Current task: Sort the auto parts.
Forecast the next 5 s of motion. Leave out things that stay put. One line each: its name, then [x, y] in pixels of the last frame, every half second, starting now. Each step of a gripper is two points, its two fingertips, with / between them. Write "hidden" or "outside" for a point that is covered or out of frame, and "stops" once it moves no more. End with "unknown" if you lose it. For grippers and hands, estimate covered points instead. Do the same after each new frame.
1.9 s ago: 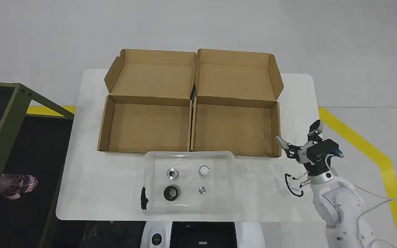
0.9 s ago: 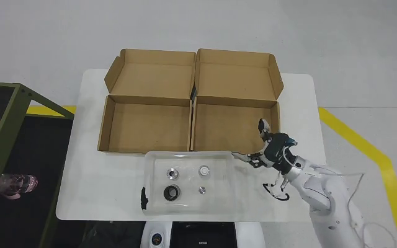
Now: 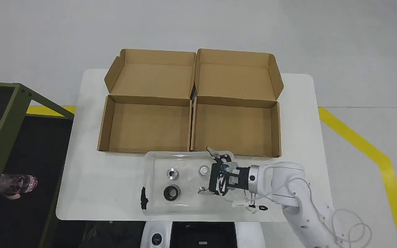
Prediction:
small white plastic bottle: [204, 170] [204, 170] [204, 170] [204, 170] [201, 171] [192, 170] [191, 160] [202, 142] [212, 129] [213, 121] [212, 117]
robot's right gripper: [199, 195]/[206, 150] [198, 206]/[202, 161] [198, 202]/[203, 160] [196, 189]/[201, 160] [196, 177]/[198, 166] [186, 177]/[188, 164] [181, 168]/[184, 154] [195, 147]/[199, 134] [207, 132]/[213, 120] [207, 122]/[213, 112] [206, 118]/[211, 109]

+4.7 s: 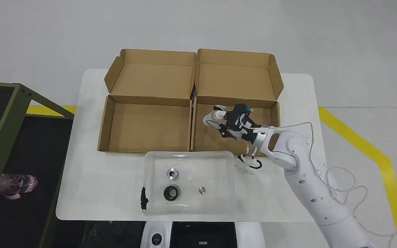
robot's right gripper: [207, 120]/[213, 110] [204, 118]/[210, 109] [202, 124]/[211, 108] [200, 131]/[217, 97] [195, 153]/[206, 109] [193, 182]/[198, 134] [195, 203]/[195, 155] [200, 201]/[200, 156] [201, 208]/[198, 165] [202, 205]/[199, 168] [201, 200]/[198, 181]

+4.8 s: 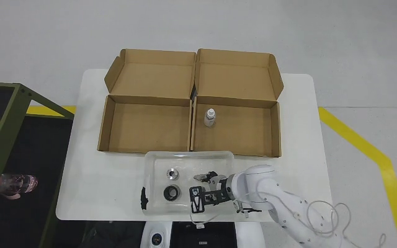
small silver-topped metal part: hidden hidden [193, 185] [186, 168] [187, 152] [195, 140] [206, 130] [213, 129] [223, 126] hidden hidden
robot's right gripper: [202, 202]/[198, 175] [199, 194]/[198, 189] [191, 189]/[190, 183] [180, 171]/[181, 164] [182, 154]/[183, 147] [191, 144]/[192, 136] [200, 134]/[202, 127] [208, 130]/[210, 124] [217, 132]/[219, 126] [222, 124]/[224, 119] [222, 121]/[224, 117]

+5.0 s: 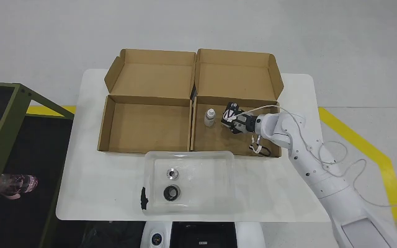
robot's right gripper: [222, 121]/[224, 117] [218, 124]/[225, 107] [210, 131]/[219, 110] [190, 155]/[196, 130] [176, 174]/[177, 150] [171, 181]/[171, 161] [173, 182]/[172, 163] [172, 183]/[171, 165] [170, 182]/[170, 165] [168, 180]/[168, 168] [160, 177]/[160, 164]

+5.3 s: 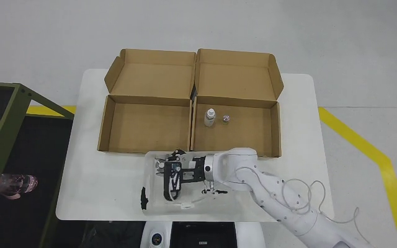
silver metal bushing: [162, 167] [158, 152] [161, 132] [167, 119] [170, 116] hidden hidden hidden [176, 117] stops
robot's right gripper: [158, 172]/[158, 158] [153, 158]/[154, 143] [155, 139]/[159, 124] [162, 123]/[165, 110] [166, 122]/[169, 111] [170, 121]/[172, 110] [171, 123]/[172, 110] [163, 122]/[165, 106] [147, 142]/[149, 122] [148, 168]/[148, 145] [157, 191]/[155, 168]

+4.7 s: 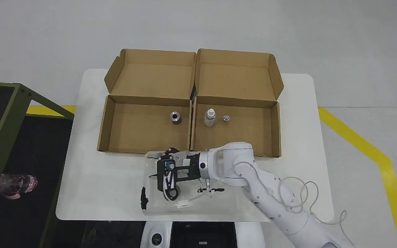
black bearing ring: [172, 193] [172, 193] [172, 193] [172, 193] [171, 192] [169, 189] [166, 182] [163, 174] [164, 158] [168, 143] [171, 131]
robot's right gripper: [151, 177]/[151, 155] [161, 199]/[159, 176] [168, 204]/[166, 181] [171, 205]/[167, 182] [171, 204]/[167, 180] [168, 200]/[165, 179] [163, 191]/[161, 173] [160, 186]/[158, 165] [162, 169]/[161, 148] [163, 155]/[165, 132] [166, 142]/[169, 120]

